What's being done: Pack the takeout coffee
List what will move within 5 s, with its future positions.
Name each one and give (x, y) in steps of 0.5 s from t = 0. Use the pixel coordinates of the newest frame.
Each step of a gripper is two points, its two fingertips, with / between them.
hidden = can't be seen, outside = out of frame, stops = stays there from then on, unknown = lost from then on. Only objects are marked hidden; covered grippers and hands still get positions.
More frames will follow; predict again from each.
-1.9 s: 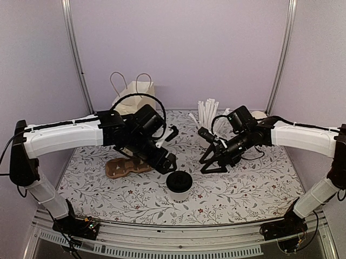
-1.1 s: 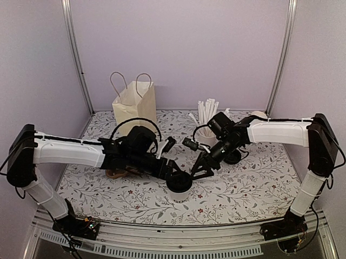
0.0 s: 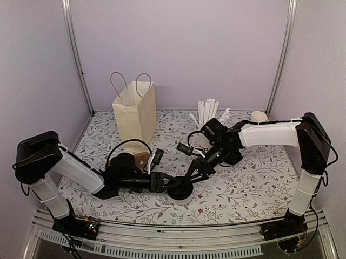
white coffee cup with black lid: (181, 190) (183, 190) (185, 191) (191, 191) (196, 193) (198, 194) (199, 194) (200, 194) (198, 193) (196, 191) (195, 190)
robot's left gripper: (175, 183)/(180, 184) (179, 181)/(182, 179) (180, 180)/(185, 180) (185, 183)/(191, 183) (188, 184)/(195, 185) (191, 184)/(198, 186) (191, 185)/(199, 186) (192, 185)/(200, 186) (192, 184)/(199, 186) (187, 180)/(196, 182) (184, 174)/(195, 179)
robot's right gripper: (186, 183)/(186, 180) (189, 181)/(189, 180) (191, 181)/(191, 178) (199, 171)/(198, 161) (205, 214)/(201, 206) (207, 206)/(203, 198) (207, 206)/(203, 197) (207, 209)/(204, 202) (199, 207)/(197, 201) (195, 206)/(193, 196) (201, 206)/(197, 193)

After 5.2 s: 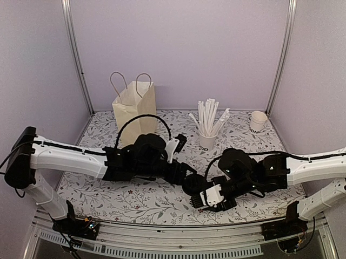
robot's left gripper: (183, 167)/(196, 172) (169, 168)/(182, 175) (175, 183)/(189, 189) (174, 173)/(187, 177) (173, 164)/(186, 168) (183, 179)/(195, 183) (187, 180)/(196, 183) (188, 180)/(197, 182) (186, 175)/(198, 181) (172, 142)/(187, 151) (143, 129)/(157, 134)
robot's right gripper: (203, 208)/(199, 195) (206, 194)/(201, 177) (207, 186)/(204, 171) (211, 199)/(206, 184) (218, 199)/(213, 185) (210, 187)/(210, 182) (206, 186)/(205, 185) (206, 186)/(206, 187) (209, 178)/(209, 173) (208, 179)/(205, 164) (196, 191)/(191, 171)

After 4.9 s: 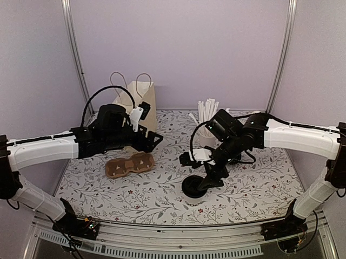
white coffee cup with black lid: (195, 190) (195, 191) (197, 189) (237, 163) (278, 149) stops
robot's left gripper: (147, 130)/(162, 138) (136, 125)/(148, 128) stops
robot's right gripper: (199, 189)/(194, 168) (195, 196)/(189, 177) (196, 194)/(192, 177) (238, 154)/(242, 141) (275, 143)/(283, 136) (275, 144)/(286, 139) (279, 125)/(289, 120) (262, 120)/(270, 116) (257, 121)/(264, 117) (255, 121)/(261, 117) (257, 123)/(257, 123)

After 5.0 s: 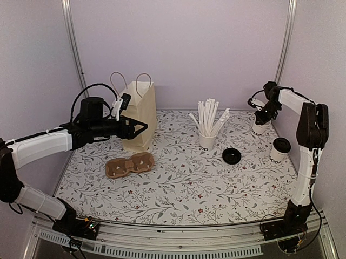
white paper cup: (260, 125) (250, 138) (231, 158) (209, 173) (198, 176) stops
black plastic lid: (231, 156) (231, 156) (231, 156) (231, 156) (231, 156) (231, 156) (231, 156) (231, 156) (231, 156) (234, 156) (233, 146)
robot's left gripper: (137, 123)/(147, 126) (136, 122)/(146, 125) (131, 120)/(141, 123) (130, 119)/(140, 122) (131, 120)/(141, 123) (131, 120)/(141, 123) (132, 121)/(142, 124) (132, 121)/(142, 124) (133, 122)/(142, 124) (133, 122)/(142, 124) (146, 122)/(156, 133)
robot's right gripper: (257, 123)/(257, 123) (256, 127)/(256, 127) (233, 168)/(233, 168) (211, 175)/(211, 175) (199, 180)/(199, 180) (205, 182)/(203, 172) (236, 171)/(236, 162) (237, 165)/(238, 158) (233, 165)/(234, 158) (233, 162)/(233, 160) (236, 157)/(236, 155)

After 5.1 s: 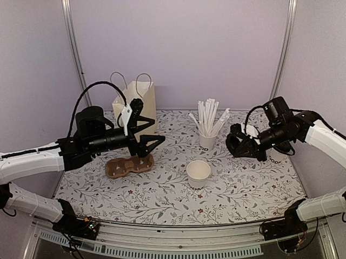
white paper cup: (198, 174) (198, 174) (198, 174) (198, 174) (198, 174) (198, 174) (198, 174) (198, 174) (198, 174) (198, 174) (189, 176)
black plastic lid: (233, 144) (226, 136) (226, 138) (228, 137) (230, 137) (232, 143) (210, 189) (202, 198) (197, 202) (196, 202) (194, 208)
robot's left gripper: (153, 121)/(164, 137) (206, 126)/(220, 157) (209, 125)/(225, 156) (214, 130)/(227, 159) (218, 126)/(232, 152) (214, 128)/(226, 150) (201, 132)/(213, 149) (192, 149)/(203, 166) (189, 152)/(200, 158) (190, 164)/(194, 166) (184, 166)/(184, 166)
robot's right gripper: (235, 155)/(235, 153) (231, 141)/(230, 140) (234, 145)/(233, 144) (237, 143)/(235, 142) (238, 143)/(236, 142) (241, 144)/(234, 138) (234, 144)/(232, 138) (236, 184)/(235, 176) (230, 194)/(228, 184) (230, 192)/(228, 182) (220, 204)/(216, 192)

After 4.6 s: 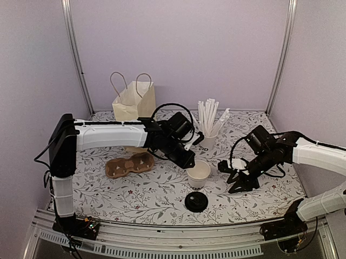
white paper cup: (198, 174) (188, 177) (184, 178) (184, 178) (184, 178) (184, 178) hidden hidden (187, 181) stops
black plastic lid: (196, 202) (194, 209) (194, 211) (194, 211) (193, 211) (187, 201) (178, 183) (184, 179) (189, 175) stops
robot's left gripper: (191, 164)/(193, 166) (181, 166)/(182, 167) (174, 163)/(183, 169) (158, 151)/(169, 156) (157, 151)/(168, 156) (152, 143)/(162, 148) (151, 156)/(161, 160) (166, 166)/(175, 169) (172, 172)/(180, 175) (169, 172)/(178, 175) (169, 173)/(177, 176)
robot's right gripper: (230, 192)/(228, 183) (217, 205)/(213, 192) (203, 219)/(195, 205) (197, 219)/(189, 201) (196, 219)/(189, 203) (191, 212)/(183, 195) (182, 180)/(178, 161) (189, 177)/(186, 160) (192, 180)/(189, 163) stops

